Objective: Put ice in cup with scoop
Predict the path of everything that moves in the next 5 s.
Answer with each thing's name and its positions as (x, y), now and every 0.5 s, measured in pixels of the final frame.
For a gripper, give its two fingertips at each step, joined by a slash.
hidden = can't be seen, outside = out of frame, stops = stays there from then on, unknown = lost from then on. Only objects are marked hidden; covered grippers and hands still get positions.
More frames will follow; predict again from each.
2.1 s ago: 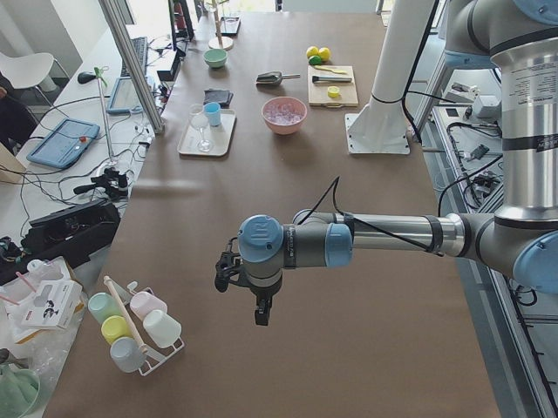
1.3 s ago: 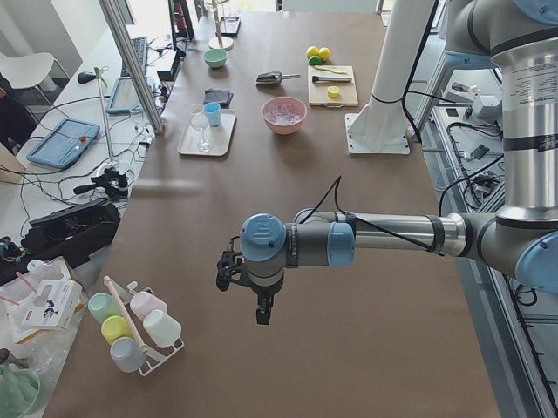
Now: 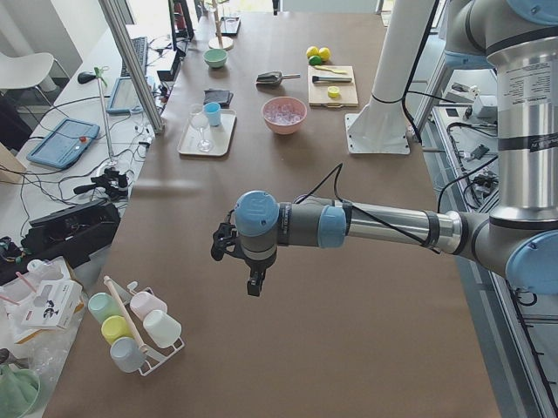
metal scoop: (273, 78) (273, 78) (273, 78) (273, 78) (273, 78) (273, 78) (273, 77) (273, 74) (273, 71) (269, 62) (264, 52)
robot's left gripper: (258, 290)/(266, 259) (239, 250)/(254, 225) (235, 212)/(255, 194) (242, 180)/(265, 171) (260, 153)/(283, 152) (275, 143)/(296, 144) (273, 141)/(294, 143) (270, 143)/(290, 144) stops
robot's right gripper: (275, 18)/(275, 11) (276, 38)/(277, 31) (280, 57)/(283, 49) (288, 74)/(290, 65) (288, 83)/(290, 73) (292, 85)/(294, 77) (294, 83)/(295, 79) (294, 83)/(295, 79) (294, 79)/(295, 77) (288, 60)/(288, 58) (285, 50)/(283, 48)

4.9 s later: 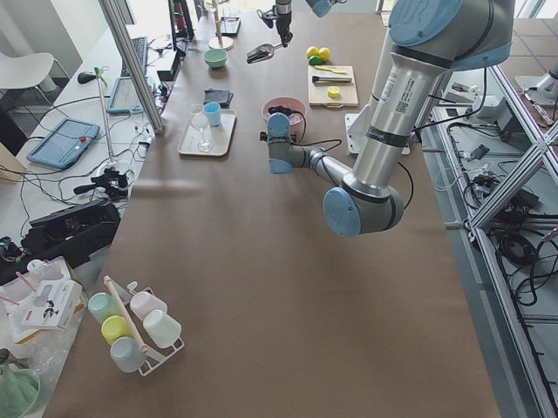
metal scoop: (263, 52) (265, 48) (267, 44) (269, 43) (274, 48) (278, 54) (281, 60) (283, 68) (285, 75) (286, 82) (290, 87)
robot's right gripper: (285, 51)/(283, 48) (285, 40)/(283, 38) (280, 29)/(277, 27) (283, 24)/(279, 23) (291, 24)/(287, 24) (292, 30)/(288, 29) (291, 42)/(287, 41) (296, 46)/(291, 45) (296, 48)/(292, 47) (297, 55)/(293, 54) (305, 62)/(301, 61)

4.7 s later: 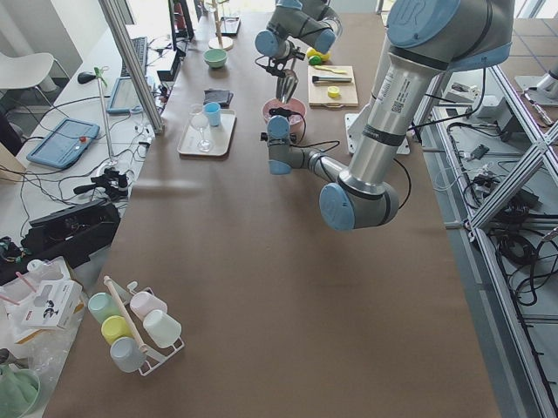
metal scoop: (287, 84) (291, 89) (296, 93) (297, 97) (295, 100) (292, 102) stops
robot's right gripper: (299, 57)/(295, 56) (307, 64)/(303, 63) (311, 68)/(307, 66) (310, 73)/(306, 72) (307, 80)/(303, 78) (305, 79)/(301, 78) (303, 80)/(300, 78) (301, 84)/(297, 83) stops

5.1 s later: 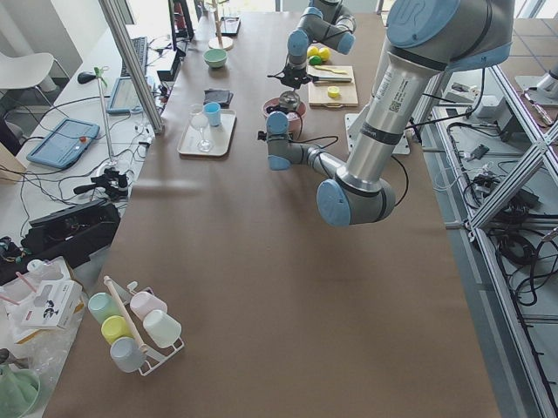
metal scoop: (290, 98) (290, 99) (289, 101) (289, 102) (291, 103) (292, 103) (290, 102) (283, 99) (276, 96) (265, 90) (251, 81)
clear ice cubes: (287, 108) (287, 107) (288, 106) (288, 106) (290, 105) (291, 105) (289, 104) (282, 102) (274, 99) (262, 92) (247, 82)
robot's right gripper: (299, 87)/(295, 86) (298, 90)/(294, 89) (298, 92)/(294, 90) (297, 94)/(293, 93) (298, 96)/(294, 94) (299, 96)/(295, 95) (301, 94)/(297, 93) (299, 89)/(295, 89) (293, 87)/(289, 86) (280, 80)/(276, 79) (272, 77)/(269, 76)

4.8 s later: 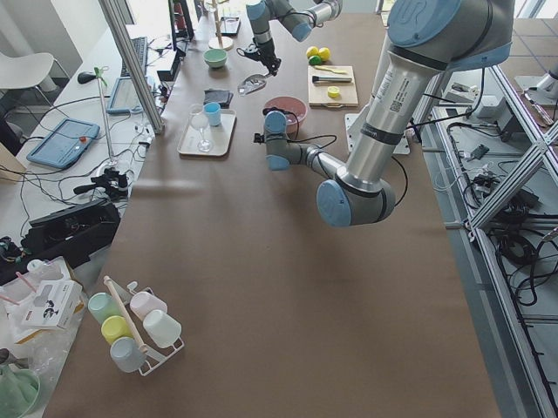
metal scoop: (255, 84) (245, 77) (236, 74) (230, 79) (223, 82) (222, 85) (227, 87) (229, 90) stops
clear ice cubes: (251, 85) (241, 78) (232, 75) (225, 80) (218, 84) (217, 86) (221, 90) (223, 93) stops
robot's right gripper: (275, 78)/(272, 77) (267, 76)/(265, 74) (264, 75)/(262, 73) (252, 80)/(251, 78) (242, 81)/(242, 78) (249, 82)/(249, 79) (253, 84)/(254, 81) stops

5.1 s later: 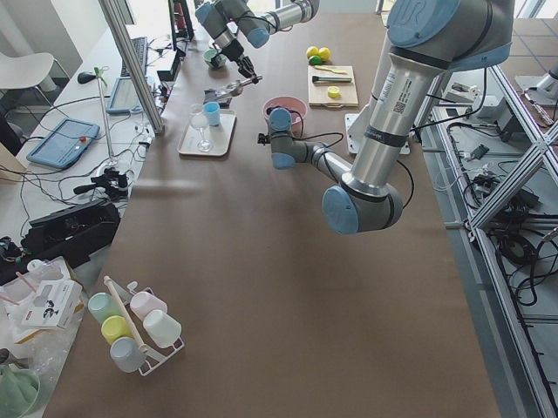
clear ice cubes: (221, 96) (215, 102) (212, 106) stops

